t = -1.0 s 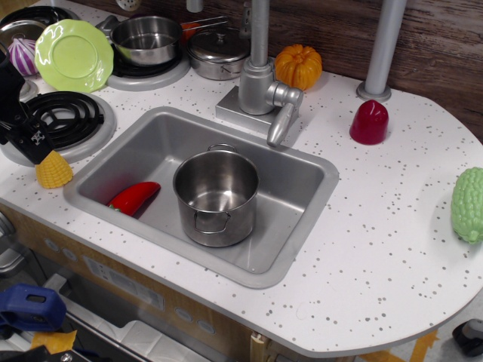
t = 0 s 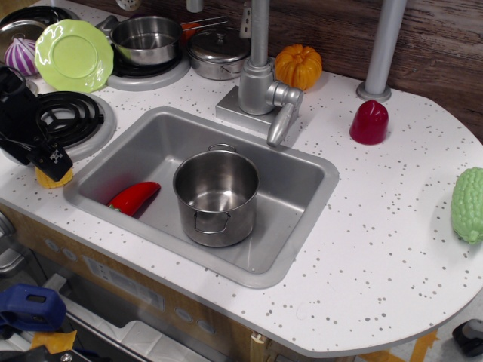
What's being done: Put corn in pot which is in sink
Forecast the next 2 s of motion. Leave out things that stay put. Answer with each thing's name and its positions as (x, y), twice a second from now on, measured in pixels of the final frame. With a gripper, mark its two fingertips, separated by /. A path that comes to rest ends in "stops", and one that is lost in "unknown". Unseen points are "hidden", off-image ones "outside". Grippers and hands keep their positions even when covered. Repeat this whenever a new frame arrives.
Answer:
yellow toy corn piece: (54, 170) (66, 165) (78, 159) (132, 152) (187, 153)
black robot gripper: (60, 178)/(44, 159) (71, 172)/(57, 155) (83, 167)/(69, 151) (140, 160)/(120, 146) (198, 160)/(171, 148)

